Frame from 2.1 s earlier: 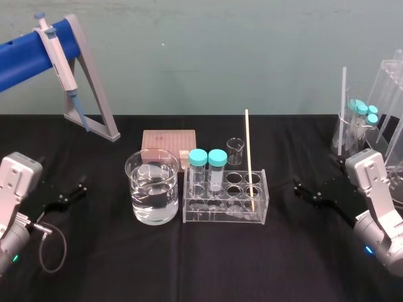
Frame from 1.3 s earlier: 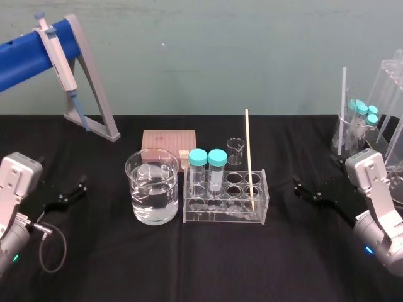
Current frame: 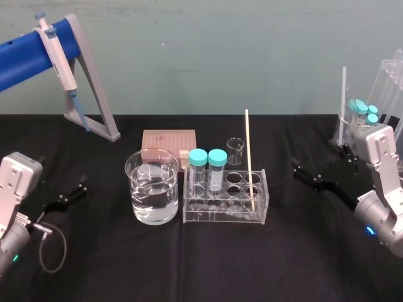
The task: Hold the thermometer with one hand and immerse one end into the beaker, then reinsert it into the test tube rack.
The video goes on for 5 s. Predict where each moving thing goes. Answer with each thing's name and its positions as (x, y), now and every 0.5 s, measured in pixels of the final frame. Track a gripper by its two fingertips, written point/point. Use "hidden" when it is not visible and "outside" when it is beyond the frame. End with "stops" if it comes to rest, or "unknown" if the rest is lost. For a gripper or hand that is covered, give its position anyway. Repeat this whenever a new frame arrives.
robot's right gripper: (292, 158)/(326, 143) (293, 162)/(326, 147) (292, 164)/(326, 148) (290, 161)/(324, 145) (291, 156)/(325, 141) (289, 155)/(323, 141) (271, 143)/(301, 133) (244, 134)/(268, 136) (232, 131)/(255, 133) (231, 135)/(254, 134) (231, 139)/(254, 138)

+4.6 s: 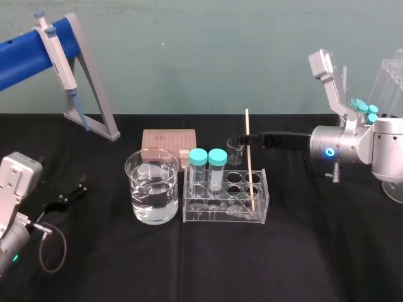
thin wooden stick (thermometer): (250, 160) (250, 160) (250, 160) (251, 159) (253, 154) (255, 146) (262, 109) (233, 69) (177, 75) (155, 106) (151, 125)
robot's right gripper: (231, 136)/(254, 135) (231, 139)/(254, 137) (233, 138)/(251, 137) (240, 138)/(247, 137) (244, 138)/(246, 138) (247, 124)/(248, 124) (254, 89)/(256, 88) (228, 42)/(229, 41) (160, 53)/(162, 52) (139, 85)/(141, 84) (136, 108)/(138, 107)

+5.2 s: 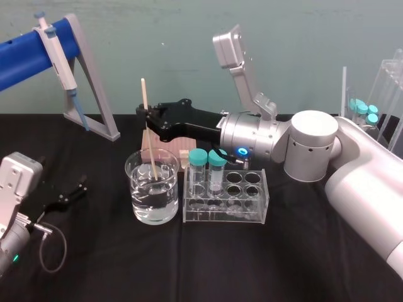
thin wooden stick (thermometer): (150, 130) (144, 134) (145, 138) (144, 140) stops
robot's right gripper: (135, 111)/(137, 110) (131, 115)/(132, 114) (131, 119)/(132, 117) (130, 123)/(131, 121) stops

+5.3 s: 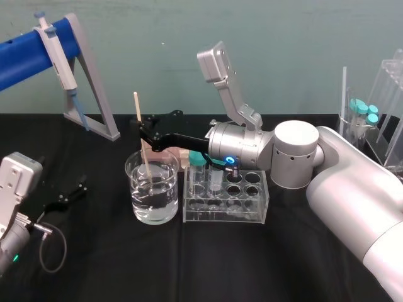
thin wooden stick (thermometer): (144, 141) (144, 140) (147, 129) (176, 100) (220, 80) (265, 99) (268, 111) (261, 121) (258, 132) (256, 139) (252, 142)
robot's right gripper: (130, 123)/(131, 121) (130, 123)/(131, 121) (134, 110)/(135, 109) (152, 78)/(154, 76) (218, 54)/(220, 53) (257, 78)/(259, 77) (262, 91)/(264, 90) (252, 98)/(255, 97) (253, 113)/(255, 112) (248, 120)/(250, 119) (245, 124)/(247, 123)

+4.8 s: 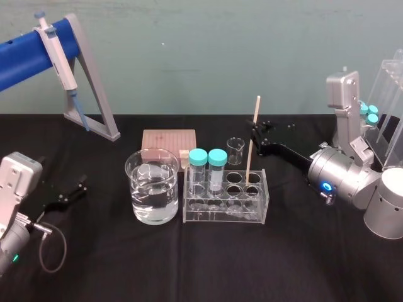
thin wooden stick (thermometer): (253, 140) (252, 144) (252, 149) (251, 152) (251, 153) (249, 158) stops
robot's right gripper: (246, 122)/(248, 121) (244, 127)/(246, 126) (246, 130)/(248, 129) (244, 133)/(246, 132) (244, 133)/(246, 133) (237, 135)/(250, 129) (231, 138)/(256, 126) (233, 100)/(264, 89) (280, 119)/(315, 119) (280, 123)/(315, 124) (280, 123)/(315, 124)

